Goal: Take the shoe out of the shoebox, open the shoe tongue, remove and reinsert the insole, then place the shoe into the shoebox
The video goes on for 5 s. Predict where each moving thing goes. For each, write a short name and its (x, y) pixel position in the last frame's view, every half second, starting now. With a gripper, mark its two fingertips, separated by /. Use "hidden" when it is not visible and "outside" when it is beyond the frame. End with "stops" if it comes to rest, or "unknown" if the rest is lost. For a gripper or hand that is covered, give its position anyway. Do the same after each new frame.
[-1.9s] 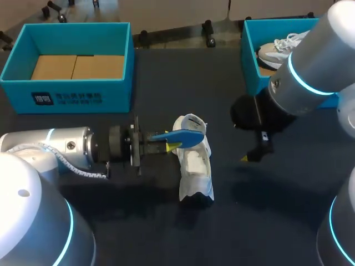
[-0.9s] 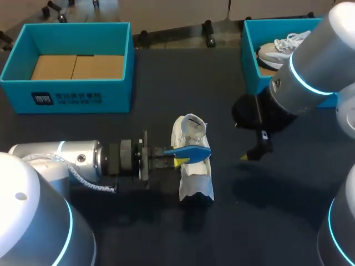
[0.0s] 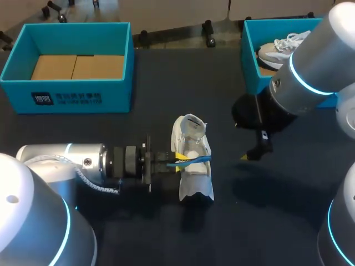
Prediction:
black and blue insole: (191, 161) (192, 161) (194, 164) (195, 165) (196, 167) (195, 165) (195, 164) stops
robot's left gripper: (190, 161)/(190, 163) (191, 159)/(191, 161) (193, 159)/(193, 161) (192, 161)/(192, 162) (193, 161)/(193, 163) (193, 152)/(193, 163) (193, 156)/(193, 162) (191, 160)/(191, 162) (192, 161)/(191, 163) (191, 161)/(191, 163) (195, 153)/(194, 165)
robot's right gripper: (245, 158)/(240, 128) (245, 158)/(239, 128) (245, 158)/(239, 128) (245, 158)/(240, 128) (245, 158)/(240, 128) (245, 158)/(240, 128) (245, 158)/(240, 128) (245, 158)/(240, 128) (238, 159)/(232, 130) (225, 160)/(219, 132) (220, 161)/(213, 133)

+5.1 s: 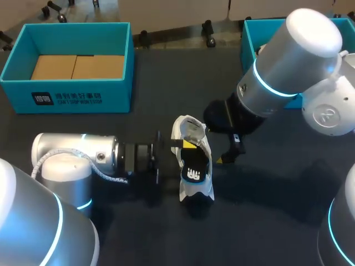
black and blue insole: (194, 162) (195, 157) (195, 154) stops
robot's left gripper: (196, 149)/(195, 167) (196, 161)/(196, 165) (197, 164)/(197, 166) (198, 155)/(197, 167) (195, 164)/(195, 166) (197, 160)/(197, 161) (196, 152)/(195, 165) (193, 165)/(193, 166) (193, 161)/(193, 163) (191, 161)/(191, 166) (190, 165)/(190, 166)

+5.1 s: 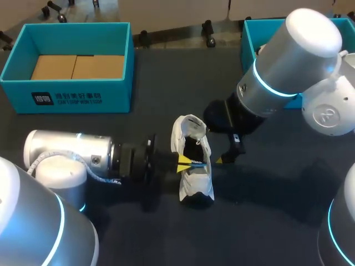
robot's left gripper: (190, 163)/(190, 164) (190, 146)/(187, 169) (184, 144)/(180, 161) (177, 149)/(177, 149) (175, 148)/(175, 148) (176, 147)/(175, 148) (173, 153)/(173, 153) (176, 146)/(175, 147) (176, 139)/(176, 139) (183, 141)/(182, 141) (192, 150)/(192, 150)
robot's right gripper: (220, 161)/(213, 133) (220, 161)/(213, 133) (220, 161)/(213, 133) (220, 161)/(213, 133) (233, 159)/(227, 131) (264, 153)/(257, 125) (291, 136)/(282, 107) (307, 121)/(297, 91) stops

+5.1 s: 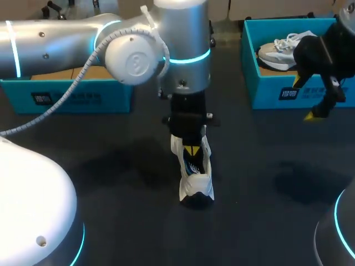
robot's left gripper: (193, 152)/(193, 152) (193, 157)/(193, 157) (191, 160)/(190, 160) (188, 168)/(187, 168) (193, 171)/(192, 171) (185, 164)/(185, 164) (184, 173)/(183, 173) (193, 175)/(193, 175) (198, 172)/(197, 172) (194, 180)/(194, 180) (198, 172)/(198, 172)

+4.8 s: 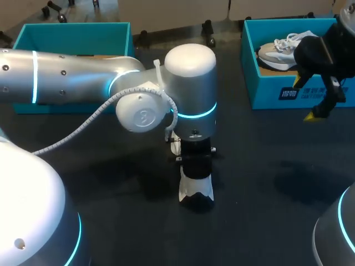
robot's left gripper: (198, 181)/(197, 181) (196, 165)/(196, 165) (198, 169)/(197, 169) (192, 150)/(192, 150) (198, 149)/(183, 151) (206, 148)/(176, 152) (204, 145)/(174, 149) (206, 137)/(176, 140) (202, 124)/(172, 127) (203, 110)/(178, 112) (191, 118)/(187, 118)

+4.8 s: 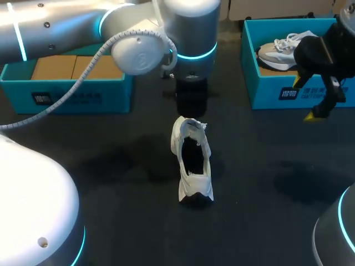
robot's left gripper: (196, 115)/(185, 115) (186, 124)/(183, 124) (189, 132)/(184, 132) (197, 127)/(191, 127) (195, 131)/(190, 130) (196, 136)/(189, 135) (203, 137)/(197, 136) (193, 141)/(188, 140) (195, 139)/(188, 138) (192, 147)/(190, 147) (195, 146)/(187, 146)

